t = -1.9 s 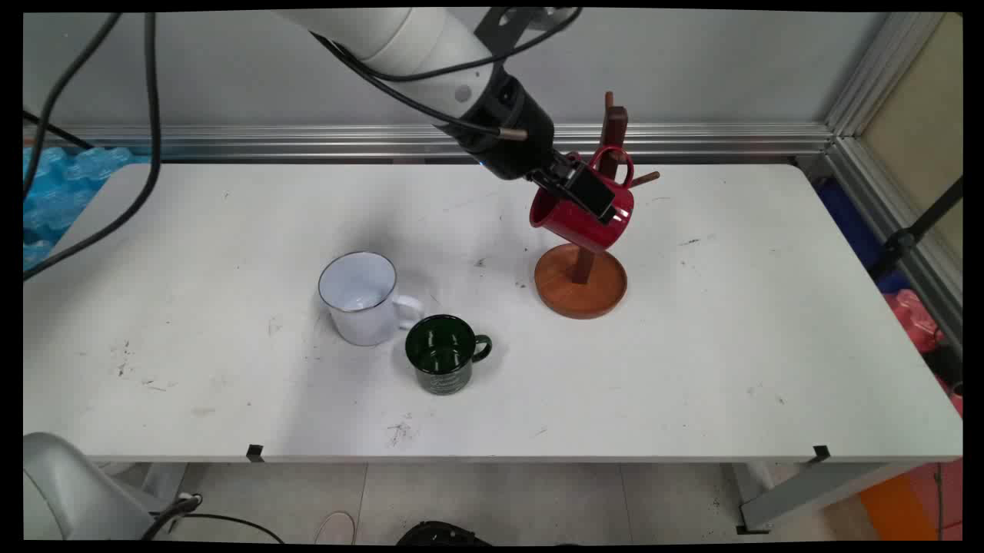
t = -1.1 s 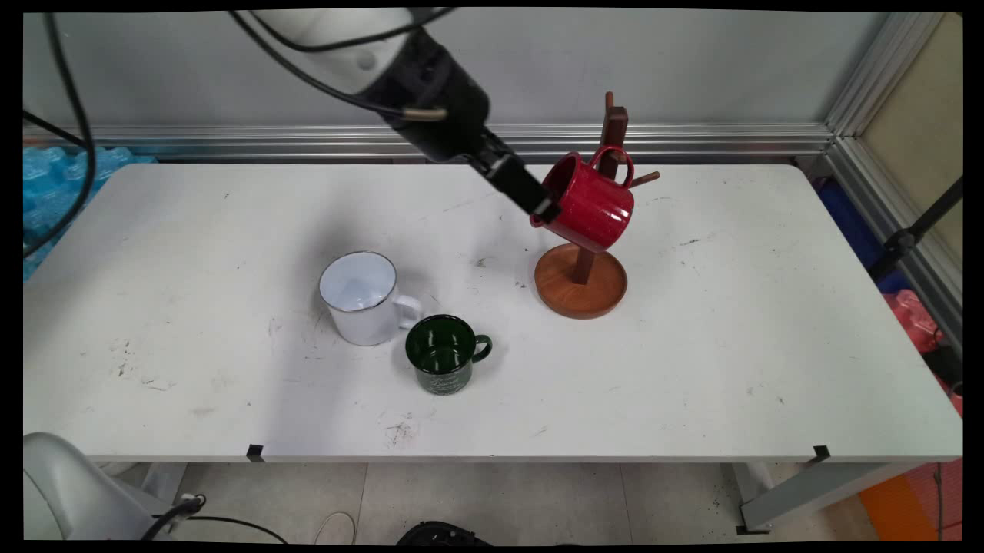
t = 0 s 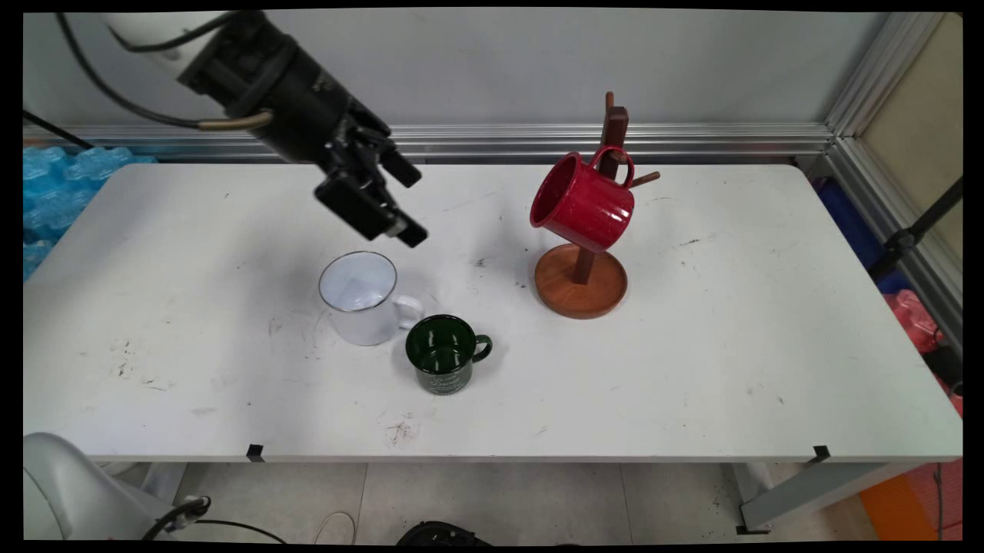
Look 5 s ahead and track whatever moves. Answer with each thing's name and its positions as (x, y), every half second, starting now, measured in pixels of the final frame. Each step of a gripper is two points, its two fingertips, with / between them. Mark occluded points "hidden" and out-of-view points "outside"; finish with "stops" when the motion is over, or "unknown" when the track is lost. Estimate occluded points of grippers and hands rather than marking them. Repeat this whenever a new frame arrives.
robot gripper: (420, 240)/(415, 180) (372, 245)/(379, 181) (346, 246)/(360, 179) (351, 236)/(361, 171) (375, 222)/(378, 162) (457, 201)/(443, 152) (530, 200)/(512, 171) (579, 216)/(564, 200) (612, 234)/(593, 209) (622, 237)/(603, 214) (618, 234)/(606, 219)

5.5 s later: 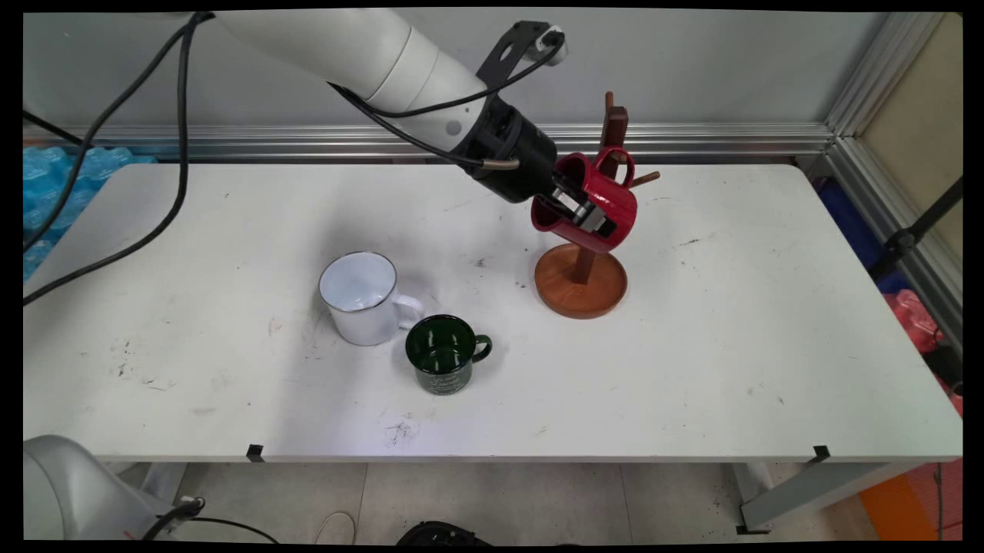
red mug: (586, 203) (590, 203) (601, 200) (595, 211) (579, 219) (502, 203) (431, 181) (399, 160) (394, 161) (405, 181) (417, 202)
robot gripper: (612, 230)/(607, 224) (617, 230)/(613, 224) (629, 230)/(624, 224) (621, 244)/(617, 237) (604, 255)/(600, 247) (524, 241)/(522, 233) (449, 221)/(448, 214) (416, 197)/(415, 190) (408, 195)/(408, 189) (417, 211)/(417, 204) (431, 227)/(430, 221)

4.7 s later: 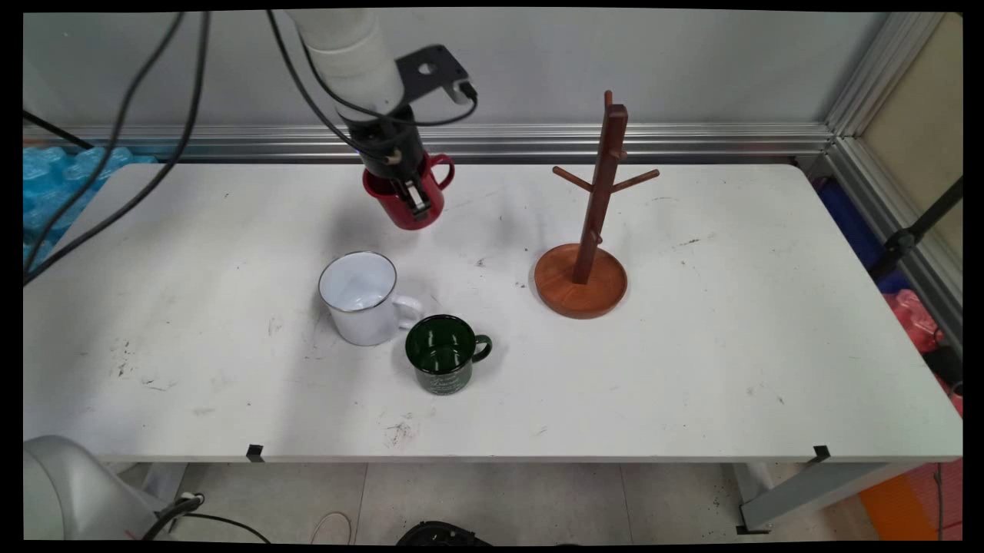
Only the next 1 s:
red mug: (409, 189) (421, 209) (430, 226)
robot gripper: (421, 217)/(421, 210) (436, 232)/(434, 226) (449, 246)/(446, 240)

